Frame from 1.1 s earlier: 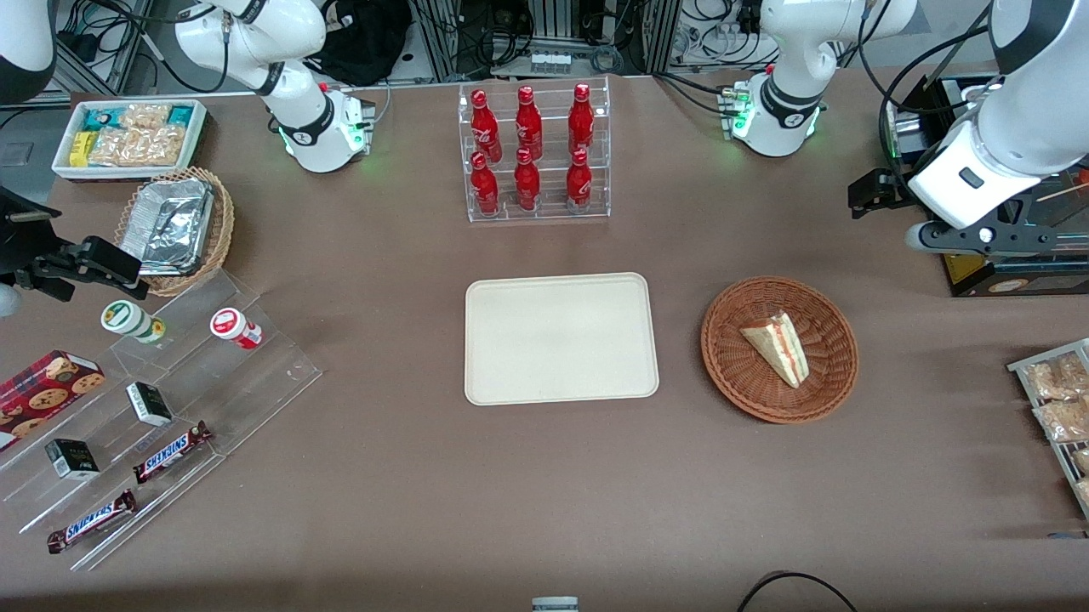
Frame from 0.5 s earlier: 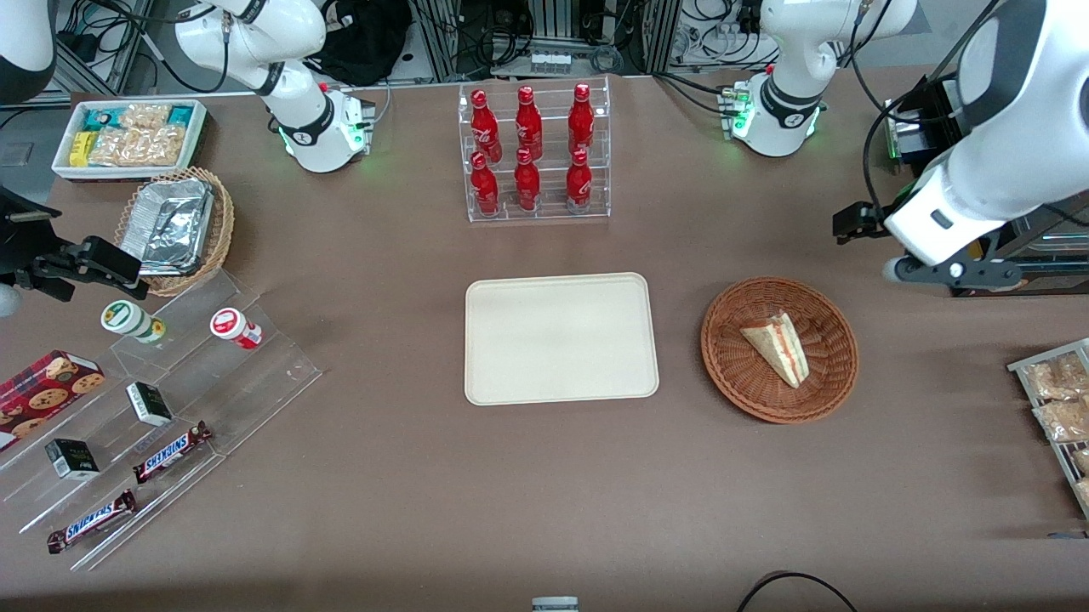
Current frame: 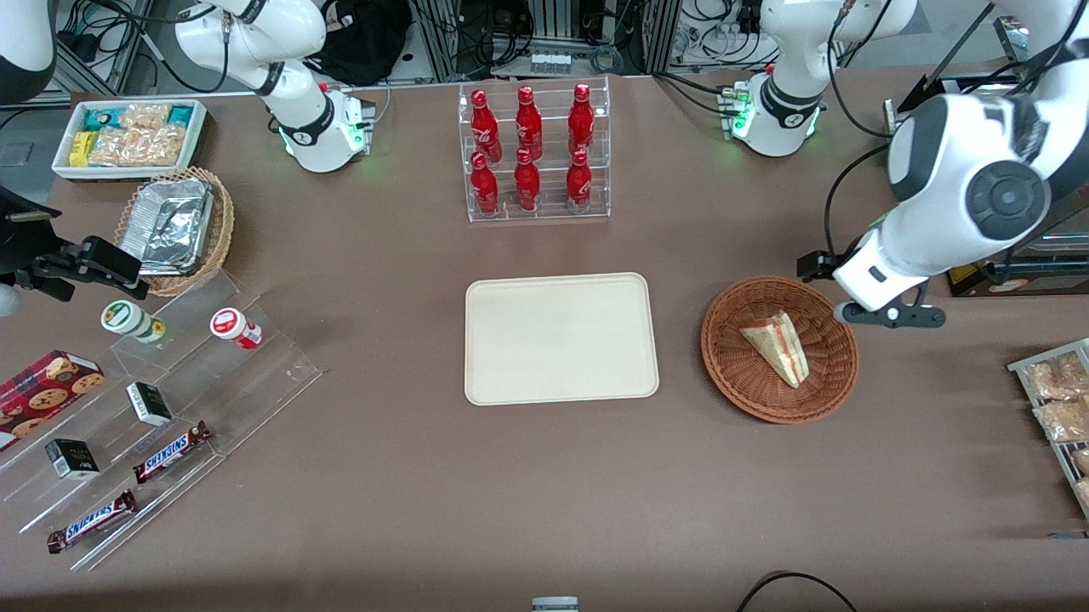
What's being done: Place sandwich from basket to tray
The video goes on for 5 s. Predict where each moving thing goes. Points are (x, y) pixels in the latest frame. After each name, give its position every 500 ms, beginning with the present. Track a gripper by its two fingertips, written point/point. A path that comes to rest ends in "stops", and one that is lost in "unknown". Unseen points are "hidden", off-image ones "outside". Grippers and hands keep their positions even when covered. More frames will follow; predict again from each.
triangular sandwich: (778, 348) (778, 348) (778, 348) (778, 348) (778, 348) (782, 343) (750, 334) (667, 335) (624, 335) (585, 335) (560, 335)
gripper: (808, 277)/(865, 279) (787, 302)/(838, 297) (778, 319)/(820, 298) (767, 337)/(800, 308) (761, 346)/(784, 320) (774, 331)/(782, 324) (751, 310)/(759, 307) (663, 310)/(671, 308) (605, 315)/(612, 313) (569, 315)/(576, 314) (557, 315)/(565, 313)

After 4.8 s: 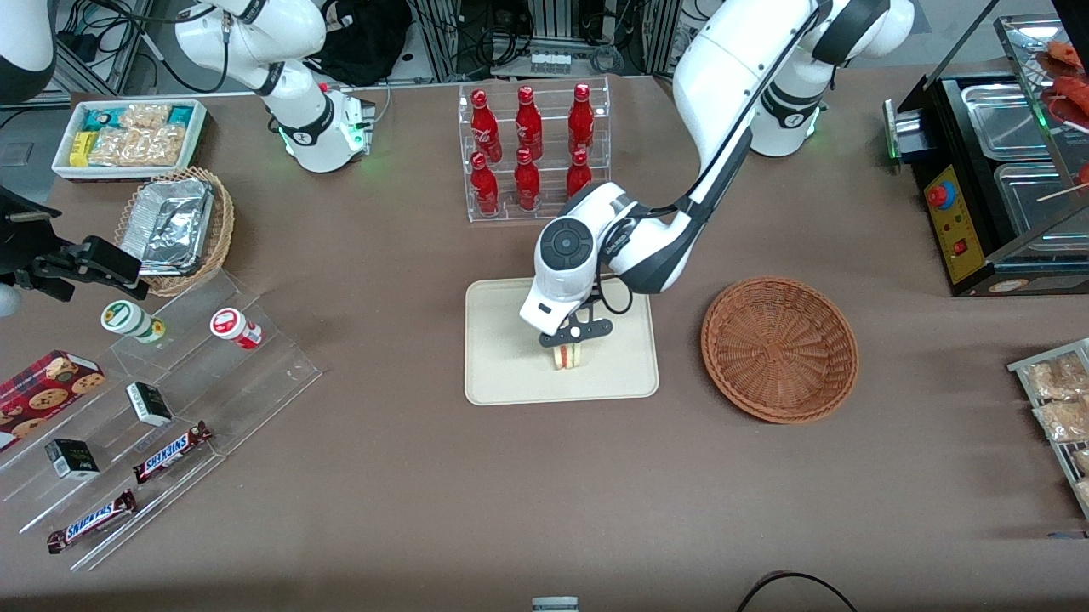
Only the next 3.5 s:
gripper: (561, 314)/(568, 312) (543, 322)/(565, 317) (534, 306)/(582, 296) (593, 314)/(643, 297) (681, 323)/(734, 311) (770, 284)/(828, 278) (832, 237)/(896, 237) (884, 214)/(953, 215)

